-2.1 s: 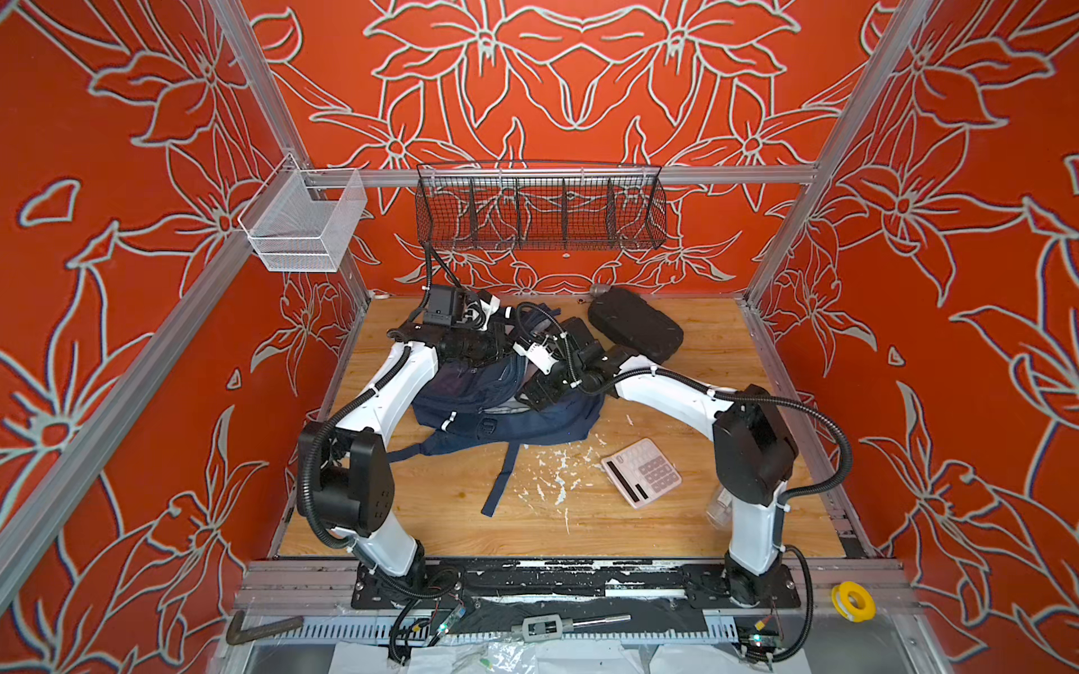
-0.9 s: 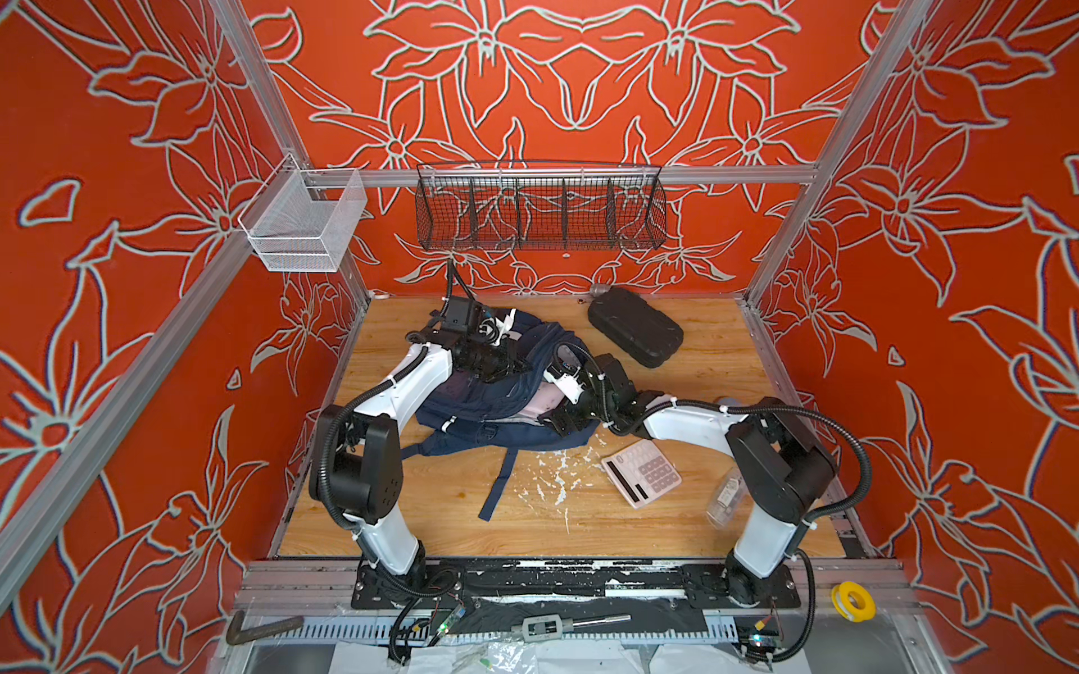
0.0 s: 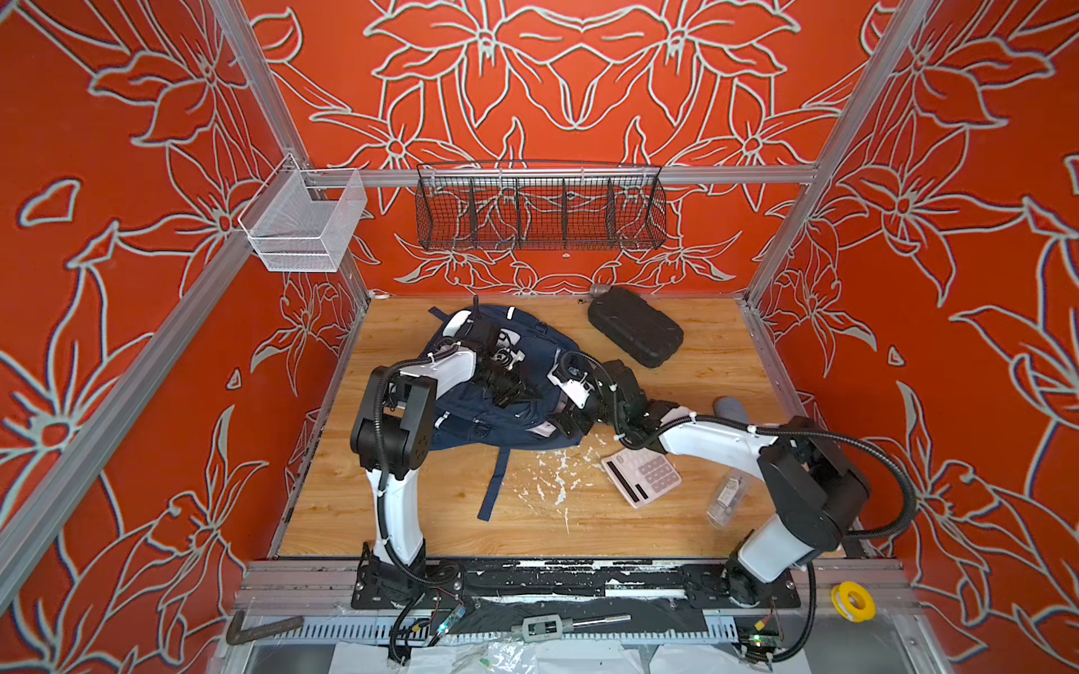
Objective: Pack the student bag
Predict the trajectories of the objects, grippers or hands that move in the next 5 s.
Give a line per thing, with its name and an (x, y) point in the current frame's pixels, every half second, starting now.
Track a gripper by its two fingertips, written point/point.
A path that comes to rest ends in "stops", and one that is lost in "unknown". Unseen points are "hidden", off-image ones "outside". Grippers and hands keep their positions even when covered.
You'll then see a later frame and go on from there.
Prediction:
pink pencil case: (533, 418) (531, 413) (541, 399) stops
left gripper: (528, 398)/(518, 404) (521, 388)/(516, 391) (525, 343)/(523, 348) (528, 342)/(527, 347) (529, 342)/(527, 347) (527, 339)/(525, 344) stops
right gripper: (551, 421)/(556, 428) (565, 413)/(570, 420) (576, 405)/(581, 412) (580, 405)/(585, 412) (570, 400)/(578, 410) (572, 396)/(580, 409) (625, 424)/(632, 439) (651, 468)/(667, 489) (641, 450)/(657, 477) (643, 409)/(661, 437) (647, 450)/(662, 474)

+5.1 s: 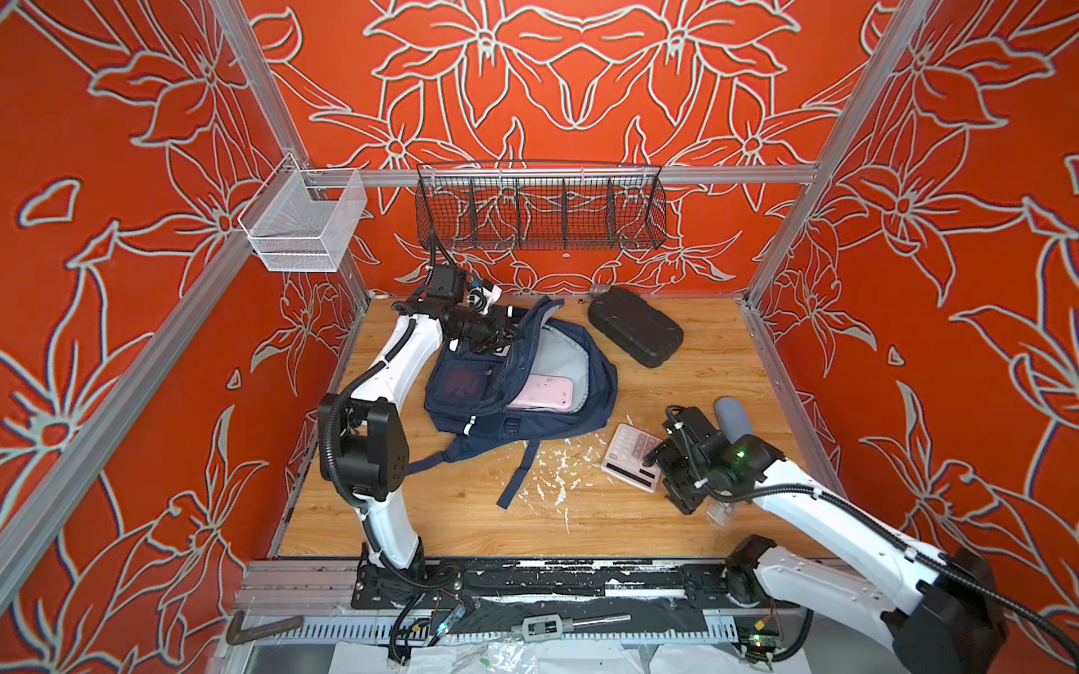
navy backpack: (519, 381) (519, 381) (519, 381) (516, 381) (514, 382) (514, 382) (514, 382) (514, 382) (534, 385) (544, 385) (547, 380)
pink calculator: (636, 457) (636, 455) (632, 441) (632, 435) (647, 428) (627, 384) hidden hidden hidden hidden hidden
left gripper: (521, 334)/(519, 339) (521, 334)/(519, 339) (520, 334)/(519, 339) (519, 334)/(517, 339) (517, 334)/(515, 339) (518, 336)/(516, 341) (521, 338)/(519, 343) (524, 338)/(522, 344) (530, 357)/(526, 362) (522, 390)/(515, 397) (529, 400)/(527, 410)
right gripper: (647, 458)/(663, 482) (624, 457)/(642, 487) (633, 450)/(645, 471) (648, 440)/(654, 456) (669, 431)/(674, 441) (655, 382)/(660, 391) (611, 354)/(614, 362) (567, 354)/(570, 362) (586, 344)/(593, 358) (627, 362)/(630, 375) (631, 382)/(635, 392)

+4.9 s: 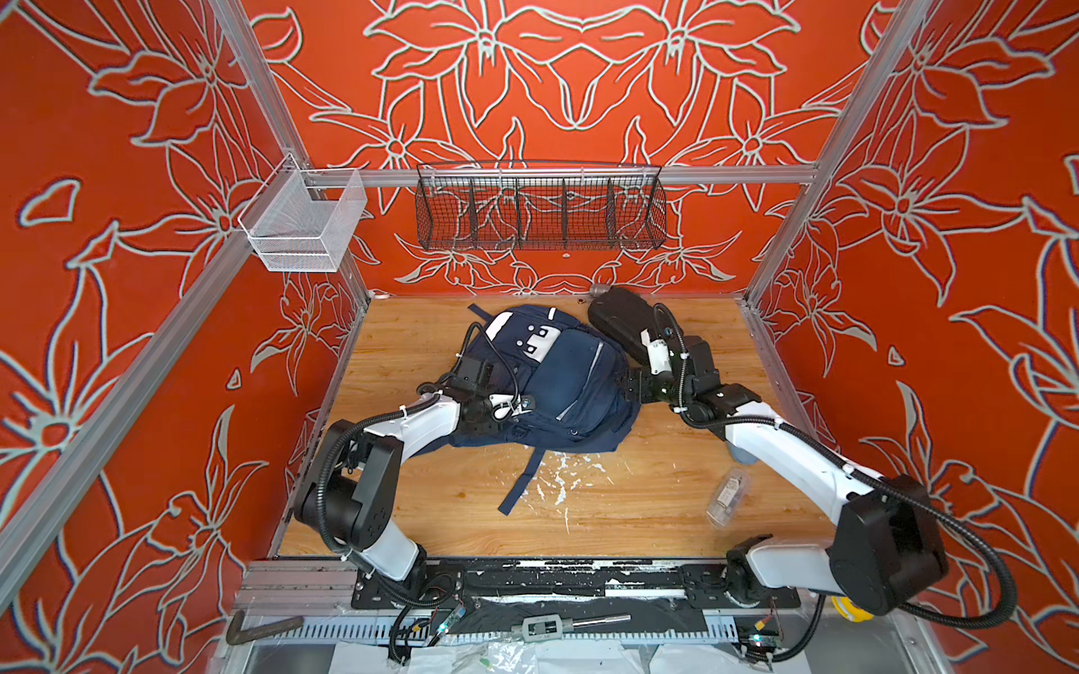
navy backpack: (546, 382) (548, 376) (550, 384) (534, 390) (528, 388) stops
left gripper: (526, 404)/(524, 415) (537, 390)/(536, 400) (539, 404)/(533, 415) (541, 422)/(534, 428) (544, 420)/(538, 425) (549, 408)/(543, 415) (542, 403)/(537, 409) (525, 396)/(517, 401) (510, 381)/(503, 387) (493, 375)/(486, 383) (503, 400)/(496, 408)
right gripper: (632, 381)/(636, 391) (627, 388)/(631, 396) (620, 399)/(624, 406) (615, 382)/(618, 390) (604, 390)/(607, 399) (584, 399)/(587, 409) (563, 394)/(566, 404) (566, 384)/(569, 394) (533, 380)/(536, 389) (546, 397)/(549, 406) (569, 406)/(574, 417)

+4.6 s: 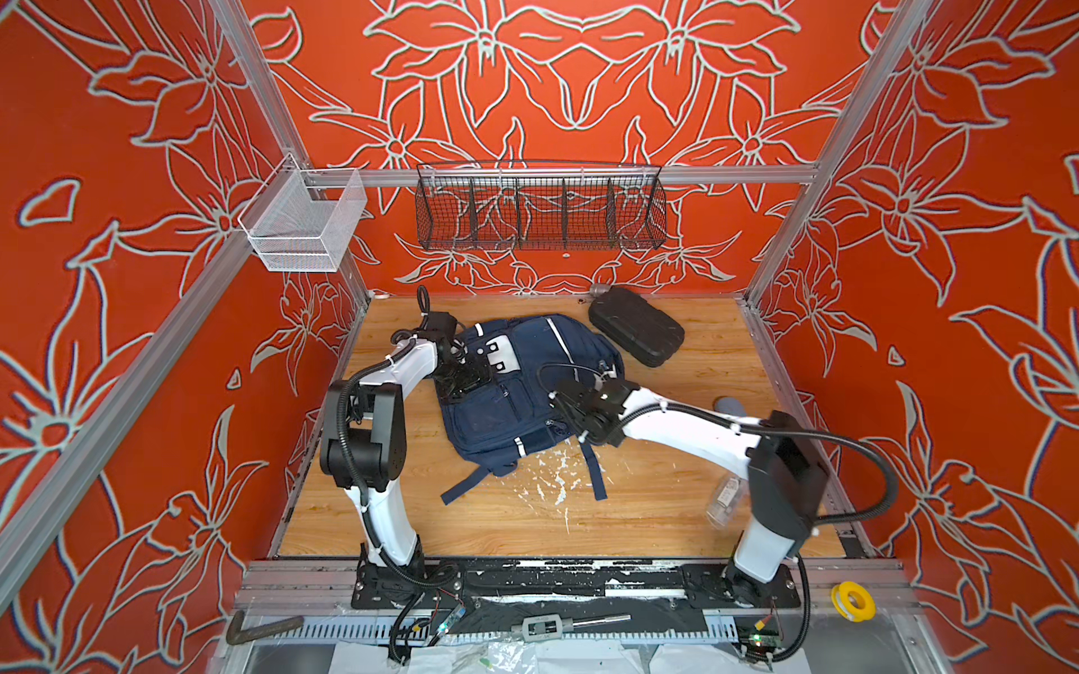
left gripper: (489, 374)/(482, 382) (507, 407)/(499, 415) (524, 440)/(516, 447) (542, 432)/(535, 439) (551, 427)/(546, 433) (545, 423)/(545, 430) (542, 424)/(542, 430) (537, 426)/(537, 433) (536, 425)/(536, 431) (522, 421)/(520, 427) (506, 414)/(501, 421)
right gripper: (551, 401)/(555, 411) (574, 408)/(578, 419) (597, 415)/(602, 426) (594, 420)/(600, 432) (583, 412)/(589, 424) (561, 386)/(566, 396) (560, 405)/(567, 413) (564, 426)/(570, 433) (571, 423)/(574, 431) (558, 412)/(562, 420) (550, 419)/(555, 425)

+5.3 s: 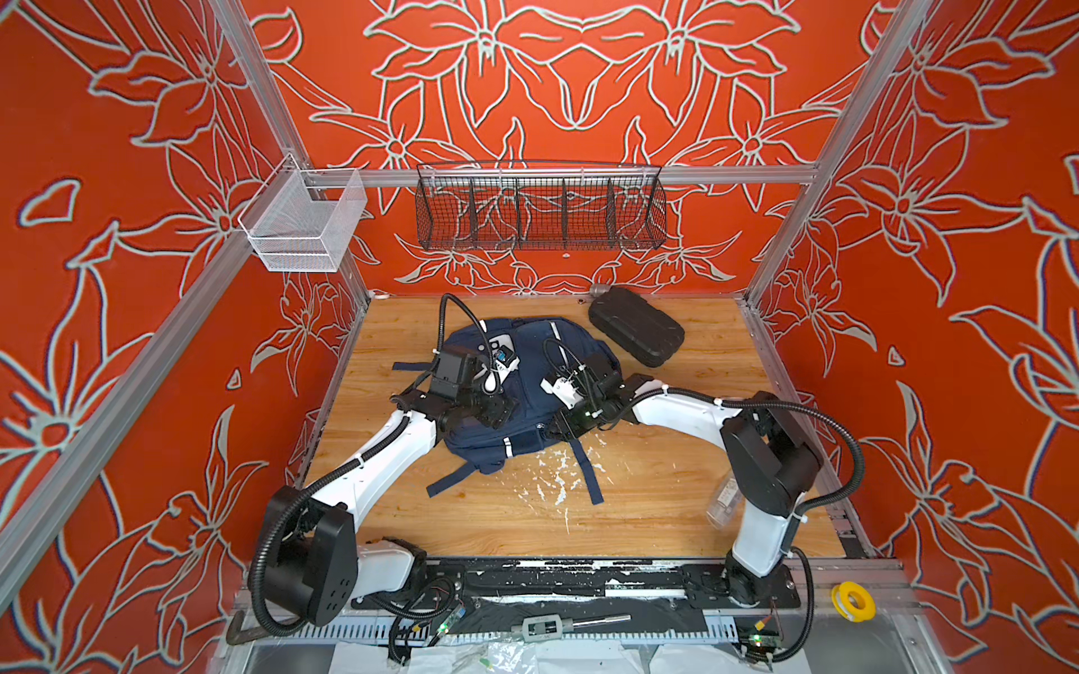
navy backpack: (521, 389) (521, 389) (521, 389) (521, 388) (518, 384) (504, 383) (526, 378) (537, 376) (538, 376) (539, 373) (523, 379)
left gripper: (509, 413)/(504, 420) (514, 414)/(509, 421) (520, 416)/(515, 422) (529, 422)/(527, 428) (526, 415)/(524, 421) (490, 413)/(486, 420) (487, 387)/(484, 393) (497, 386)/(490, 398) (508, 404)/(504, 414) (519, 398)/(516, 405) (485, 393)/(481, 400)
right gripper: (551, 425)/(556, 431) (548, 424)/(553, 430) (546, 422)/(551, 429) (552, 419)/(557, 425) (565, 406)/(570, 413) (570, 405)/(575, 411) (556, 415)/(561, 423) (550, 420)/(555, 427) (551, 421)/(556, 428) (557, 423)/(562, 429) (578, 409)/(583, 418)

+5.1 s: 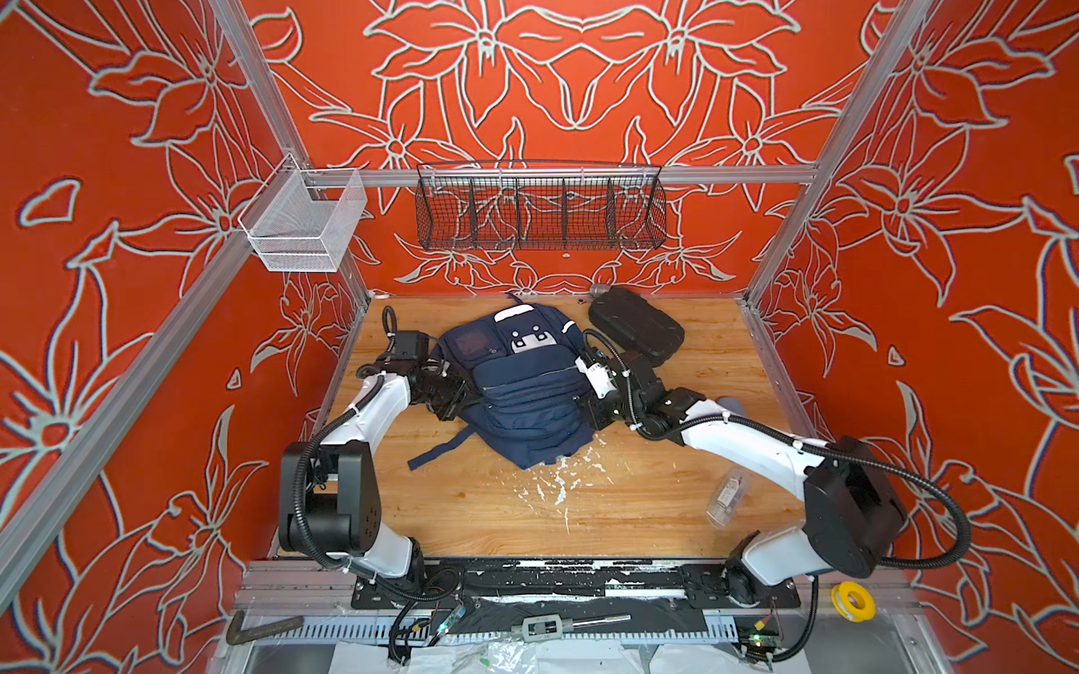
left gripper: (475, 393)/(472, 399) (460, 364)/(459, 371) (472, 385)/(465, 403) (486, 405)/(482, 415) (486, 398)/(482, 405) (487, 389)/(482, 398) (494, 384)/(488, 396) (512, 397)/(506, 411) (524, 412)/(519, 424) stops
right gripper: (583, 406)/(588, 415) (524, 433)/(533, 443) (510, 423)/(517, 431) (510, 421)/(517, 430) (548, 411)/(554, 420) (586, 397)/(591, 404) (606, 383)/(611, 390) (611, 377)/(618, 387) (612, 379)/(621, 391) (599, 385)/(607, 396) (580, 389)/(588, 398)

